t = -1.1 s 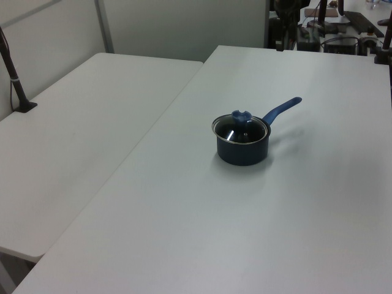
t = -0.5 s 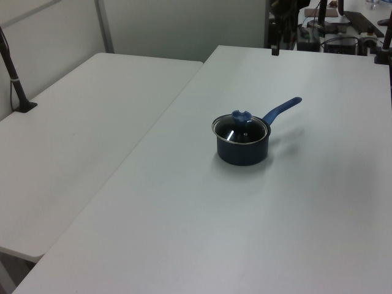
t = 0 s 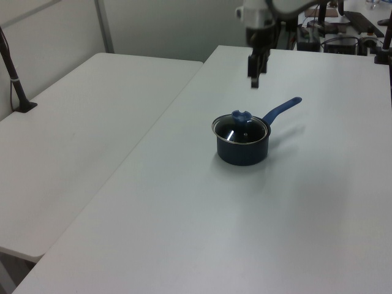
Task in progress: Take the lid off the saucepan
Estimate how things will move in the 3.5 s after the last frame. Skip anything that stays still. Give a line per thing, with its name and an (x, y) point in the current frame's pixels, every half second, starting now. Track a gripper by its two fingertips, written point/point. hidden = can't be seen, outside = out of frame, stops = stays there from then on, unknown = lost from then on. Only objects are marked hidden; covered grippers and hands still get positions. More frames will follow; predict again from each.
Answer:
glass lid with blue knob: (240, 127) (240, 127) (238, 128) (253, 109) (287, 100) (319, 114) (318, 128) (315, 132)
robot gripper: (255, 88)/(263, 73) (236, 119)/(244, 107) (236, 121)/(241, 113) (252, 105)/(254, 98) (288, 97)/(286, 91) (320, 111)/(317, 106) (319, 125)/(316, 120) (316, 129)/(314, 124)

